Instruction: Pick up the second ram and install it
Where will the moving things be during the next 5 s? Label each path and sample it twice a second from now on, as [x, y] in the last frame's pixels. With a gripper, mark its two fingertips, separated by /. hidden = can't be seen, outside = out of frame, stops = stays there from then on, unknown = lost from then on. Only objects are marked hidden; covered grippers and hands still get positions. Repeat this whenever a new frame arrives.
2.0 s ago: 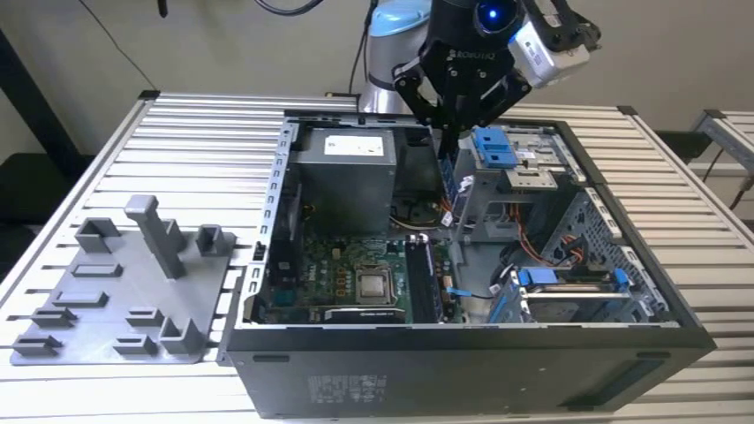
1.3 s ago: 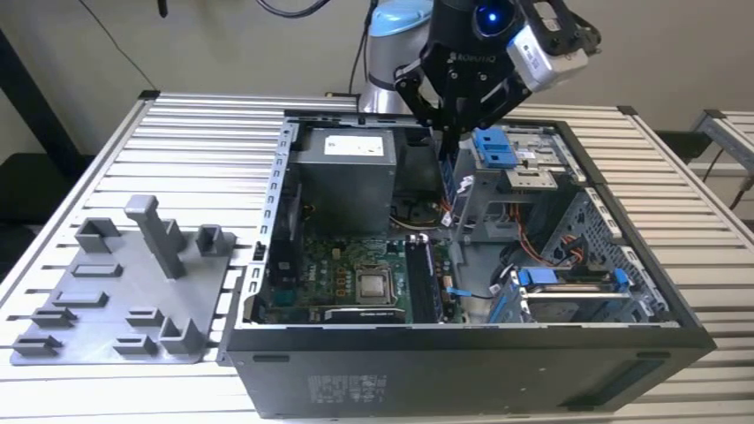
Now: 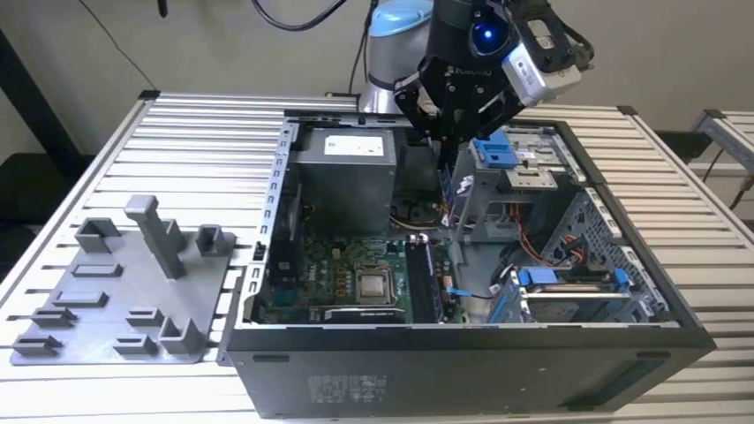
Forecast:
RAM stick: [447, 192] [447, 196] [447, 200] [447, 204] [446, 209] [445, 214] [444, 220] [443, 225] [442, 230] [441, 234] [441, 239]
gripper: [444, 163]/[441, 163] [444, 167]/[440, 167] [444, 171]/[441, 171] [444, 175]/[441, 175] [443, 180]/[440, 180] [442, 185]/[439, 185] [441, 191]/[438, 191] [441, 196]/[438, 196] [440, 203]/[437, 203] [439, 209]/[436, 209] [438, 215]/[435, 215]

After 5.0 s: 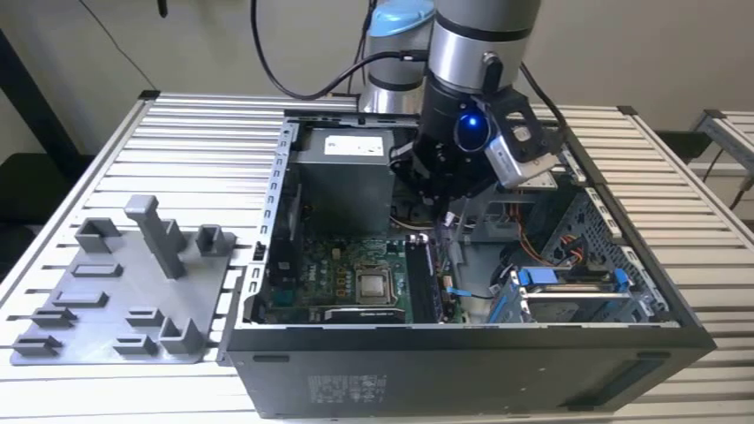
RAM stick: [441, 239] [438, 243] [436, 248] [434, 252] [432, 256] [430, 259] [429, 261] [429, 263] [428, 266] stops
gripper: [438, 215]/[435, 215] [436, 220]/[433, 220] [434, 224]/[431, 224] [432, 229]/[429, 229] [430, 233]/[427, 233] [428, 237]/[425, 237] [427, 239]/[424, 239] [426, 242]/[423, 242] [426, 245]/[423, 245] [424, 249]/[421, 249] [423, 251]/[420, 251]

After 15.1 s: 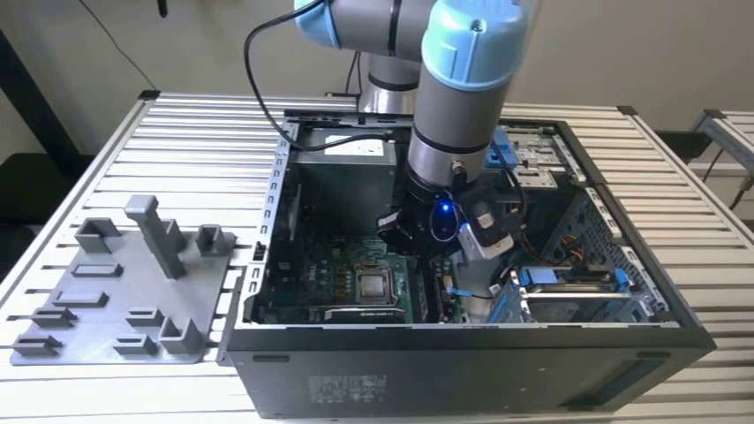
gripper: [422, 267]/[419, 267] [421, 267]/[419, 267] [421, 268]/[418, 268] [421, 268]/[418, 269] [421, 269]/[418, 269] [424, 268]/[415, 268] [426, 259]/[417, 259] [429, 249]/[420, 249] [427, 247]/[423, 247] [426, 244]/[425, 244] [427, 241]/[426, 241]

